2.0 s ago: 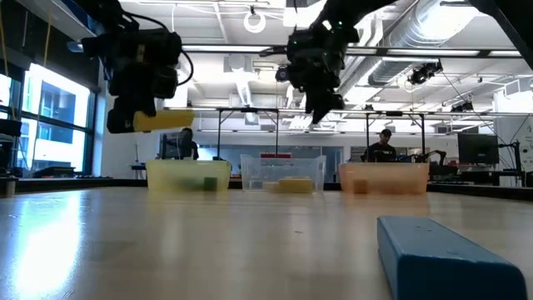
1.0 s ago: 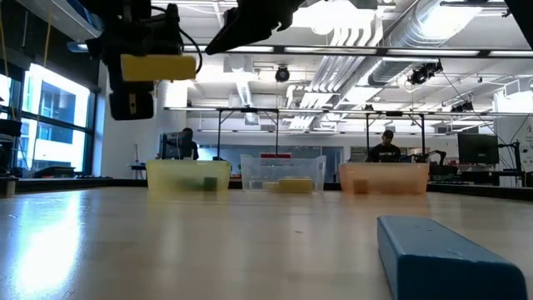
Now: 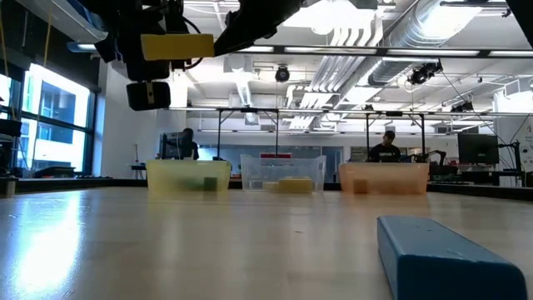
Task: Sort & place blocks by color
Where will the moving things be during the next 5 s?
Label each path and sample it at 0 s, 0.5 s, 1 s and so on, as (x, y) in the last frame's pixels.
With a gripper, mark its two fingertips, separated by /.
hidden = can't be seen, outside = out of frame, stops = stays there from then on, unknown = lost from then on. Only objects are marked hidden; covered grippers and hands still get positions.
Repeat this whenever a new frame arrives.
long yellow block: (177, 46) (183, 45) (189, 43) (199, 49) (225, 81) (255, 106) (275, 128) (278, 149) (284, 164) (290, 178) (294, 187)
robot's left gripper: (163, 59)/(161, 42) (171, 60)/(169, 43) (180, 53)/(178, 36) (186, 65)/(183, 41) (200, 97)/(201, 73) (203, 109)/(207, 89) (204, 117)/(211, 103) (202, 120)/(210, 107) (201, 122)/(209, 109) (195, 125)/(202, 112) (185, 130)/(192, 118)
robot's right gripper: (217, 48)/(211, 54) (208, 36)/(203, 42) (207, 38)/(204, 42) (211, 46)/(210, 47) (235, 77)/(234, 78) (264, 107)/(264, 107) (281, 123)/(282, 124) (280, 153)/(282, 153) (282, 158)/(287, 160) (278, 129)/(283, 134) (278, 116)/(281, 124)

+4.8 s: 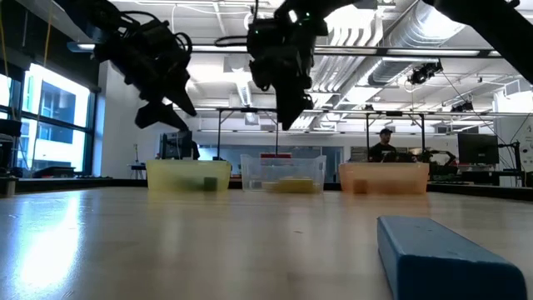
long blue block: (441, 259) (441, 259) (441, 259) (441, 259) (441, 259) (431, 258) (422, 262) (409, 266) (392, 269) (362, 263) (280, 226)
robot's left gripper: (187, 128)/(195, 116) (178, 134)/(186, 121) (166, 137)/(176, 122) (131, 139)/(143, 124) (93, 132)/(105, 113) (74, 129)/(85, 108) (79, 129)/(90, 109) (80, 129)/(93, 110) (80, 129)/(93, 110) (81, 129)/(94, 110) (97, 133)/(112, 115)
robot's right gripper: (281, 123)/(285, 129) (279, 108)/(278, 117) (302, 78)/(280, 94) outside/(290, 19) (465, 136)/(349, 140) (433, 242)/(347, 234) (425, 243)/(362, 238) (445, 254)/(345, 242) (467, 282)/(364, 267) (407, 264)/(369, 259) (326, 224)/(306, 221)

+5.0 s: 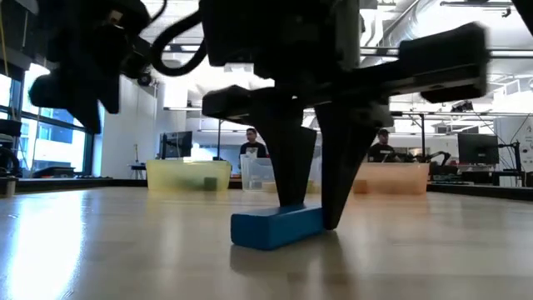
long blue block: (280, 226) (245, 182) (234, 161) (216, 121) (224, 111) (224, 107) (217, 103) (210, 100) (210, 102) (205, 111) (195, 133)
robot's left gripper: (97, 133)/(112, 115) (143, 142)/(157, 129) (172, 138)/(184, 124) (178, 133)/(190, 120) (189, 123)/(199, 109) (205, 110)/(214, 93) (205, 111)/(215, 95) (207, 107)/(213, 97) (210, 103)/(212, 100) (205, 109)/(207, 107) (189, 138)/(191, 136)
robot's right gripper: (326, 224)/(306, 221) (278, 183)/(267, 182) (258, 169)/(254, 168) (227, 124)/(227, 123) (234, 114)/(237, 113) (233, 114)/(236, 113) (223, 109)/(225, 108) (219, 106)/(222, 106) (219, 107)/(222, 106) (218, 107)/(229, 105) (215, 106)/(228, 106)

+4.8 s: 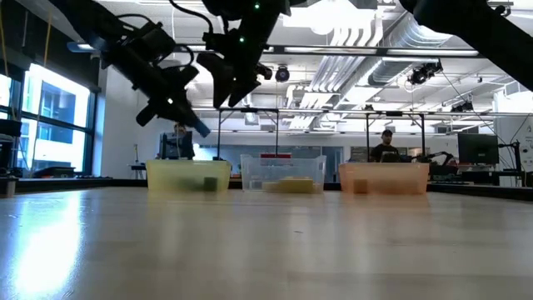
long blue block: (196, 123) (194, 147) (191, 170) (183, 184) stops
robot's left gripper: (194, 123)/(196, 122) (189, 153)/(191, 152) (187, 157)/(193, 154) (188, 139)/(196, 133) (190, 98)/(196, 91) (193, 75)/(198, 64) (186, 52)/(189, 37) (169, 34)/(167, 17) (145, 63)/(140, 46) (138, 40)/(131, 24) (139, 44)/(132, 29)
robot's right gripper: (216, 107)/(229, 106) (213, 106)/(227, 107) (212, 107)/(226, 108) (217, 109)/(230, 110) (218, 108)/(231, 110) (246, 70)/(255, 73) (249, 55)/(254, 59) (247, 52)/(250, 59) (248, 44)/(253, 52) outside (320, 29)/(325, 42)

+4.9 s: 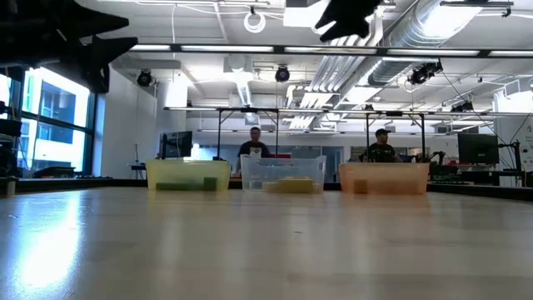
robot's left gripper: (138, 38)/(130, 22) (140, 48)/(134, 36) stops
robot's right gripper: (312, 26)/(317, 38) (356, 49)/(358, 64) (391, 67)/(388, 84) (408, 71)/(400, 91) (411, 82)/(402, 100) stops

